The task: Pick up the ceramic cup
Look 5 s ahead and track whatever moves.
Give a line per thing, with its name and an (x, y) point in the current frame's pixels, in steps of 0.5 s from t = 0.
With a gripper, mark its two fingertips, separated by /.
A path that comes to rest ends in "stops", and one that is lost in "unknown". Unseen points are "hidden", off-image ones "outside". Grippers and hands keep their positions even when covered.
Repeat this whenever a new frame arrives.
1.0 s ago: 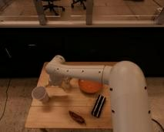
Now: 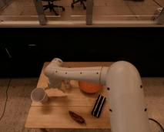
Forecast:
robot's right gripper: (62, 91)/(45, 90) (63, 91)/(46, 89) (64, 90)/(48, 87) (65, 89)/(49, 85) (65, 89)/(48, 85) (63, 88)/(46, 86) (61, 87)/(43, 87) (63, 85)/(46, 83) (60, 88)/(42, 87) (59, 90)/(41, 90) (57, 92)/(39, 93)

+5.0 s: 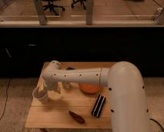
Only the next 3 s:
robot's right gripper: (57, 92)/(39, 93) (52, 94)/(42, 94) (48, 94)/(47, 94) (47, 94)/(46, 94) (46, 93)/(45, 93) stops

